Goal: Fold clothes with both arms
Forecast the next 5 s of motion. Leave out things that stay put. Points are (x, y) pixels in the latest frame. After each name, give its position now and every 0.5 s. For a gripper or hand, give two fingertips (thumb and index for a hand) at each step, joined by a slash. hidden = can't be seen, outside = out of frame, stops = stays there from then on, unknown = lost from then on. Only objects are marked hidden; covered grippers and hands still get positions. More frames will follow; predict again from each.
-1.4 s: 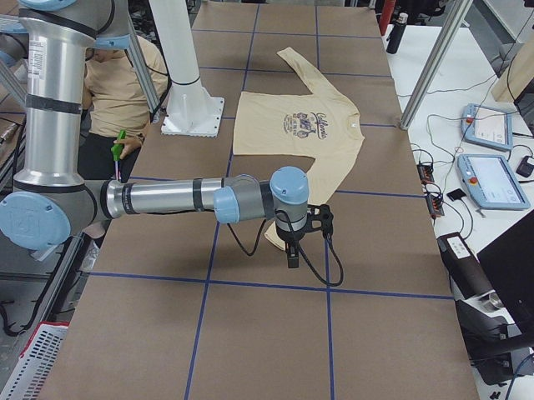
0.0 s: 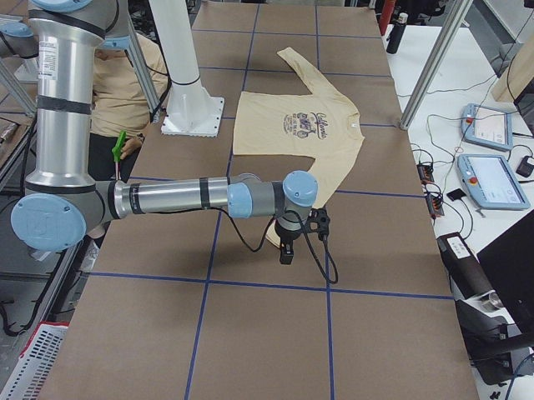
cream long-sleeve shirt: (306, 135) (306, 135) (306, 135) (306, 135) (306, 135) (306, 134) (306, 133) (305, 129) (303, 124) (302, 122) (302, 120)
robot's right gripper: (282, 234)/(283, 260) (289, 237)/(288, 261) (287, 234)/(284, 258) (284, 237)/(281, 260) (284, 242)/(281, 258) (286, 243)/(286, 245) (298, 209)/(298, 209) (317, 147)/(317, 147) (333, 99)/(333, 100) (330, 68)/(330, 68) (327, 68)/(327, 68)

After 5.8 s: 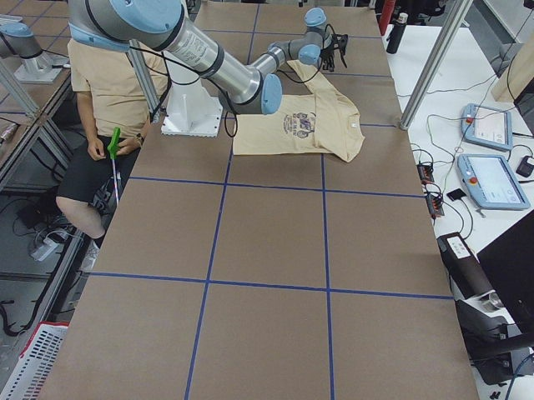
green-handled reacher tool: (113, 157) (113, 157) (113, 157) (105, 163) (91, 172) (84, 173) stops
hand on the left: (103, 153)/(105, 159) (102, 154)/(103, 160) (101, 154)/(100, 160) (92, 153)/(90, 160) (78, 151)/(74, 161) (72, 146)/(69, 154) (71, 142)/(70, 148) (72, 145)/(71, 151) (75, 147)/(74, 154) stops
hand on the right: (118, 143)/(115, 154) (117, 145)/(114, 155) (116, 147)/(114, 156) (107, 151)/(105, 160) (92, 158)/(90, 167) (85, 158)/(83, 168) (84, 158)/(81, 166) (88, 165)/(82, 170) (98, 174)/(95, 179) (103, 178)/(103, 185) (103, 178)/(103, 186)
robot's left gripper: (305, 3)/(301, 8) (301, 14)/(298, 19) (296, 25)/(292, 30) (291, 34)/(287, 40) (293, 40)/(290, 44) (291, 45)/(289, 49) (291, 46)/(288, 50) stops
robot's right gripper: (333, 69)/(332, 71) (334, 58)/(331, 72) (329, 65)/(324, 82) (327, 77)/(321, 94) (325, 83)/(318, 100) stops

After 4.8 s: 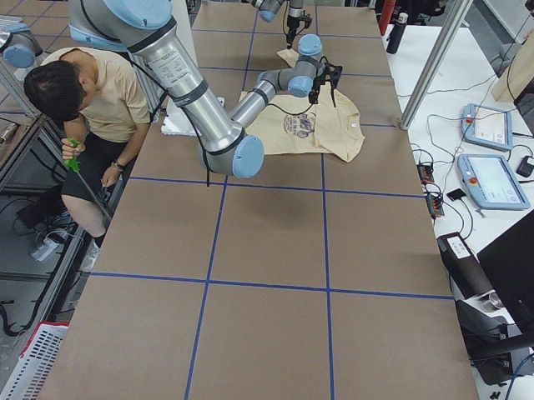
hand on the left: (76, 146)/(78, 152) (74, 146)/(77, 153) (72, 146)/(75, 153) (71, 145)/(74, 152) (71, 145)/(73, 151) (71, 144)/(73, 151) (71, 143)/(73, 150) (71, 142)/(73, 149) (71, 142)/(73, 149) (68, 142)/(68, 150) (64, 148)/(66, 155)
hand on the right: (103, 178)/(103, 186) (103, 178)/(103, 186) (103, 178)/(103, 186) (103, 178)/(103, 185) (103, 177)/(103, 185) outside outside outside outside (58, 138)/(53, 144) (57, 145)/(52, 151)
robot's left gripper: (290, 48)/(288, 50) (289, 49)/(289, 49) (294, 47)/(294, 47) (301, 66)/(301, 66) (315, 76)/(315, 76) (314, 101)/(314, 101) (308, 116)/(308, 116) (314, 123)/(314, 123) (315, 128)/(316, 128) (312, 122)/(319, 126) (305, 102)/(310, 104)
robot's right gripper: (323, 86)/(316, 103) (322, 85)/(316, 103) (319, 95)/(312, 113) (321, 129)/(316, 149) (313, 169)/(311, 191) (312, 174)/(309, 196) (312, 176)/(309, 198) (311, 177)/(308, 199) (309, 179)/(306, 201) (309, 174)/(304, 196) (292, 149)/(283, 167)

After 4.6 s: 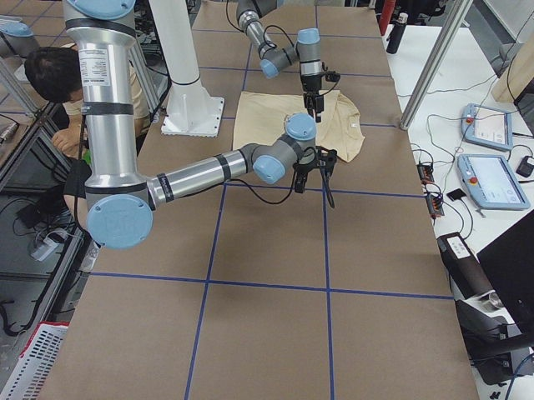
hand on the left: (67, 143)/(67, 151) (64, 150)/(65, 157) (61, 156)/(64, 162) (63, 155)/(67, 161) (64, 155)/(68, 161) stops
hand on the right: (58, 138)/(53, 144) (57, 147)/(52, 153) (55, 156)/(50, 162) (56, 155)/(52, 161) (57, 155)/(52, 161) stops
robot's left gripper: (311, 120)/(318, 123) (304, 95)/(307, 97) (302, 80)/(304, 83) (301, 79)/(303, 82) (302, 79)/(304, 82) (301, 80)/(303, 83) (301, 80)/(303, 83) (300, 80)/(303, 83) (277, 82)/(281, 86) (253, 87)/(256, 92) (243, 91)/(246, 96)
robot's right gripper: (307, 168)/(301, 190) (285, 145)/(276, 162) (253, 140)/(242, 156) (243, 141)/(233, 155) (242, 143)/(231, 156) (241, 145)/(232, 157) (239, 149)/(235, 155) (237, 151)/(237, 152) stops

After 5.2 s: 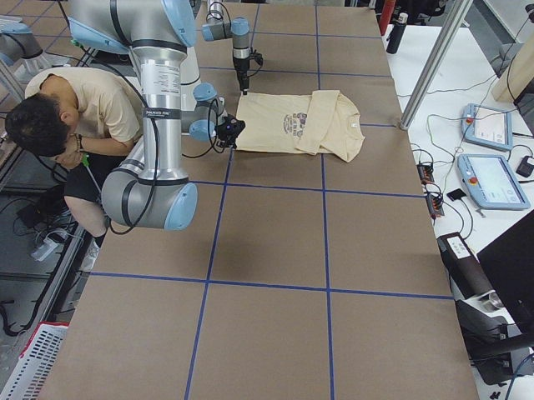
cream long-sleeve shirt: (300, 124) (300, 124) (300, 124) (292, 122) (288, 121) (296, 122) (304, 122) (309, 123) (312, 125) stops
robot's left gripper: (243, 91)/(245, 96) (242, 92)/(245, 96) (243, 94)/(244, 95) (239, 86)/(239, 86) (234, 78)/(234, 79) (245, 72)/(245, 72) (283, 72)/(283, 72) (309, 71)/(309, 71) (321, 77)/(321, 77) (327, 86)/(327, 86) (332, 90)/(332, 90)
robot's right gripper: (235, 148)/(235, 148) (235, 148)/(235, 148) (235, 148)/(235, 148) (231, 144)/(231, 144) (218, 138)/(218, 138) (231, 137)/(231, 137) (270, 133)/(270, 133) (302, 134)/(302, 134) (320, 140)/(320, 140) (329, 149)/(329, 149) (333, 154)/(332, 154)

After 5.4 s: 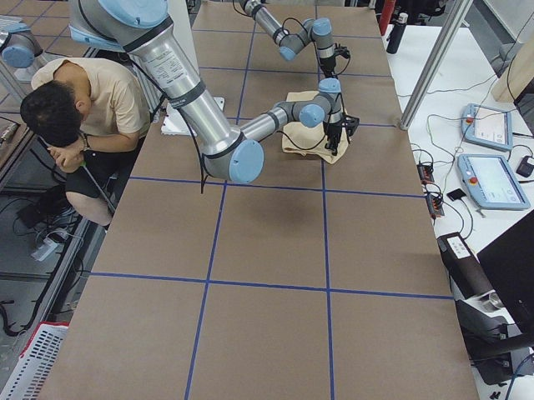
cream long-sleeve shirt: (316, 126) (318, 126) (318, 126) (318, 126) (318, 126) (318, 126) (318, 126) (318, 126) (317, 126) (307, 129) (302, 130)
robot's left gripper: (333, 91)/(333, 91) (333, 91)/(333, 91) (334, 90)/(335, 91) (338, 80)/(340, 82) (333, 67)/(337, 69) (332, 60)/(336, 61) (332, 59)/(335, 60) (332, 59)/(335, 60) (332, 60)/(335, 61) (331, 60)/(334, 62) (327, 62)/(330, 63)
robot's right gripper: (335, 155)/(335, 155) (338, 157)/(338, 157) (343, 152)/(340, 157) (347, 134)/(338, 148) (318, 135)/(305, 149) (293, 139)/(278, 152) (291, 144)/(277, 155) (294, 147)/(282, 156) (291, 149)/(287, 152) (279, 143)/(279, 143) (238, 131)/(238, 132)

